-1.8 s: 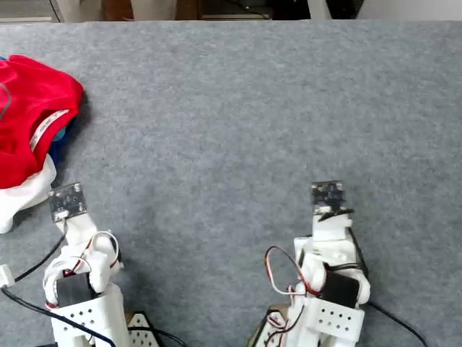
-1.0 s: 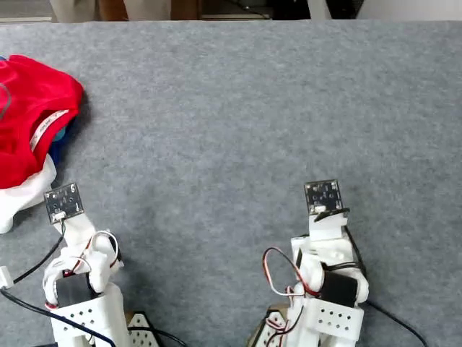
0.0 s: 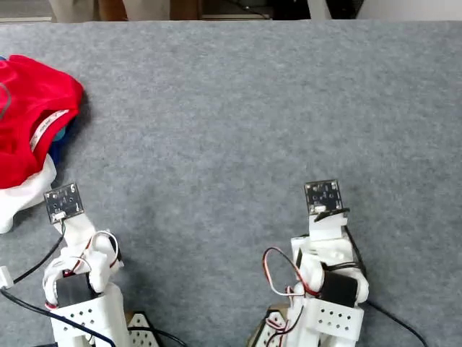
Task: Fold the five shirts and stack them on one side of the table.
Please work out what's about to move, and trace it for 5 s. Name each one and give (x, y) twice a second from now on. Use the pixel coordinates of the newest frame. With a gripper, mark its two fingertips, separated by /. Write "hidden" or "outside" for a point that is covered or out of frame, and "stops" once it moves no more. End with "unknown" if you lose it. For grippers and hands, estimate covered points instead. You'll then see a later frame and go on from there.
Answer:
red printed T-shirt: (30, 119) (30, 119) (30, 119) (30, 119) (30, 119) (30, 119) (29, 118) (28, 110) (40, 97) (78, 104) (129, 140)
left gripper: (92, 236)/(99, 233) (92, 236)/(100, 233) (26, 190)/(32, 185) (3, 165)/(5, 158) outside outside outside outside outside (94, 79)/(98, 74) (149, 117)/(153, 111)
right gripper: (319, 233)/(326, 233) (319, 233)/(326, 233) (319, 233)/(326, 233) (319, 233)/(326, 233) (319, 233)/(326, 233) (320, 233)/(327, 233) (320, 233)/(328, 232) (324, 231)/(332, 230) (347, 216)/(363, 213) (376, 206)/(404, 201) (384, 228)/(411, 223)

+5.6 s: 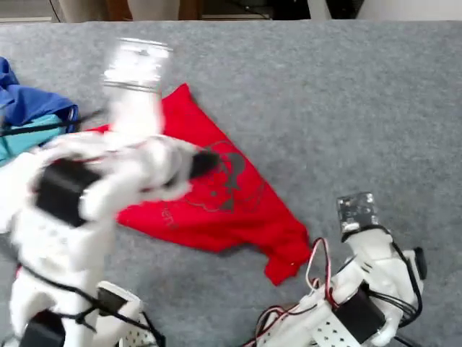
red printed T-shirt: (189, 182) (189, 182) (189, 182) (189, 182) (189, 182) (189, 182) (189, 182) (189, 182) (191, 181) (169, 180) (154, 189)
left gripper: (215, 162)/(219, 155) (132, 151)/(151, 137) (70, 141)/(101, 121) (79, 141)/(107, 123) (79, 139)/(104, 121) (79, 137)/(99, 124) (84, 140)/(97, 132) (92, 139)/(103, 133) (92, 137)/(97, 135) (43, 121)/(48, 118) (9, 151)/(14, 147)
right gripper: (393, 254)/(419, 248) (362, 203)/(394, 190) (335, 161)/(370, 142) (326, 153)/(358, 133) (321, 146)/(352, 127) (318, 145)/(348, 127) (318, 147)/(347, 129) (318, 147)/(347, 129) (318, 147)/(347, 129) (269, 134)/(298, 117) (197, 143)/(222, 123)

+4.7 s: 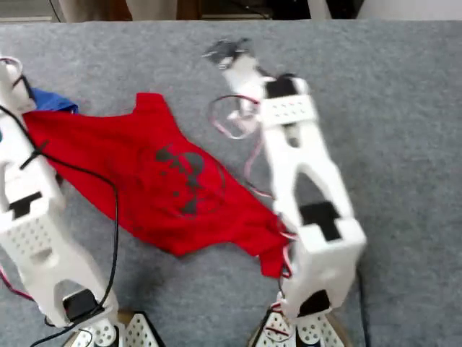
red printed T-shirt: (160, 179) (150, 195) (155, 202) (163, 204) (171, 205) (179, 206) (174, 201) (170, 196) (169, 197) (168, 200) (168, 205)
left gripper: (23, 114)/(29, 111) (0, 176)/(4, 171) (19, 203)/(25, 200) (41, 194)/(47, 191) (63, 185)/(69, 182) (85, 176)/(92, 173) (61, 173)/(67, 169) (37, 170)/(43, 166) (34, 173)/(40, 169) (35, 175)/(41, 171) (39, 182)/(45, 179)
right gripper: (249, 129)/(279, 113) (162, 152)/(184, 130) (169, 173)/(188, 153) (187, 176)/(202, 162) (205, 180)/(216, 171) (223, 183)/(230, 179) (219, 160)/(225, 156) (215, 136)/(221, 133) (211, 146)/(218, 143) (211, 166)/(218, 163) (228, 194)/(237, 189)

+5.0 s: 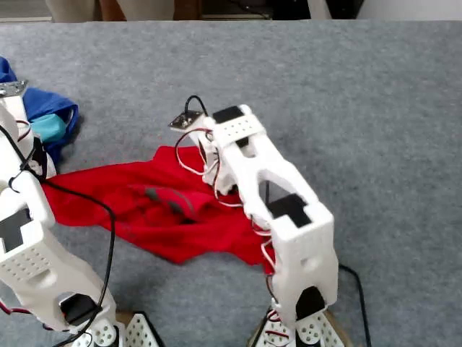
red printed T-shirt: (168, 205) (170, 203) (170, 203) (170, 205) (170, 206) (170, 206) (170, 205) (170, 205) (170, 205) (171, 198) (171, 178)
left gripper: (39, 182)/(45, 179) (39, 182)/(45, 179) (40, 184)/(45, 180) (40, 184)/(45, 180) (40, 184)/(45, 180) (40, 184)/(45, 180) (40, 184)/(45, 180) (40, 184)/(45, 180) (40, 184)/(45, 180) (44, 168)/(51, 165) (56, 129)/(63, 126)
right gripper: (228, 194)/(237, 189) (237, 150)/(258, 141) (224, 140)/(246, 132) (213, 163)/(234, 154) (217, 184)/(227, 181) (222, 171)/(234, 167) (228, 155)/(243, 150) (222, 161)/(235, 156) (217, 166)/(226, 163) (221, 152)/(228, 149) (238, 109)/(245, 107)

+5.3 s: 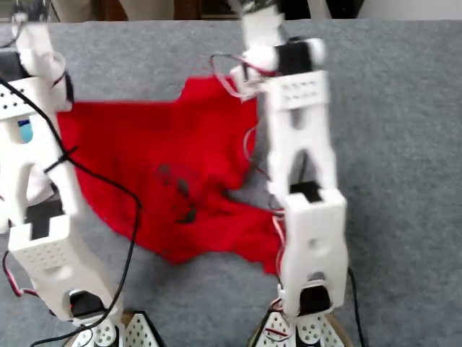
red printed T-shirt: (172, 166) (209, 127) (242, 158) (260, 159) (251, 143) (238, 132) (225, 127) (222, 124) (220, 128) (218, 131) (225, 148)
left gripper: (64, 106)/(71, 103) (62, 29)/(73, 26) (0, 119)/(5, 119) (14, 120)/(33, 120) (55, 106)/(72, 105) (78, 90)/(94, 87) (85, 67)/(99, 65) (99, 54)/(109, 54) (105, 59)/(113, 58) (110, 63)/(118, 62) (122, 103)/(129, 102)
right gripper: (248, 84)/(256, 81) (320, 29)/(328, 27) (443, 47)/(452, 43) (457, 30)/(461, 27) (408, 25)/(415, 22) (361, 23)/(370, 20) (331, 20)/(340, 17) (322, 17)/(330, 15) (312, 29)/(320, 26) (303, 40)/(311, 38) (304, 70)/(312, 67)

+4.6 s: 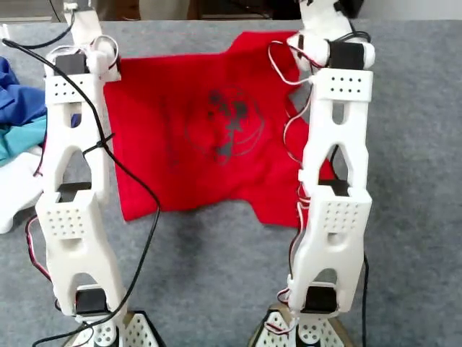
red printed T-shirt: (218, 132) (226, 150) (230, 156) (230, 158) (231, 161) (233, 164) stops
left gripper: (111, 64)/(118, 63) (122, 110)/(129, 108) (123, 138)/(130, 137) (125, 156)/(131, 155) (126, 167)/(132, 166) (126, 175)/(132, 174) (126, 188)/(132, 188) (126, 192)/(132, 191) (126, 194)/(132, 194) (124, 183)/(131, 182) (121, 168)/(129, 167)
right gripper: (301, 42)/(309, 40) (307, 74)/(314, 71) (315, 90)/(323, 87) (318, 106)/(325, 103) (324, 135)/(331, 132) (333, 161)/(340, 158) (336, 177)/(343, 174) (339, 187)/(346, 184) (340, 196)/(348, 193) (323, 191)/(335, 186) (302, 182)/(317, 175)

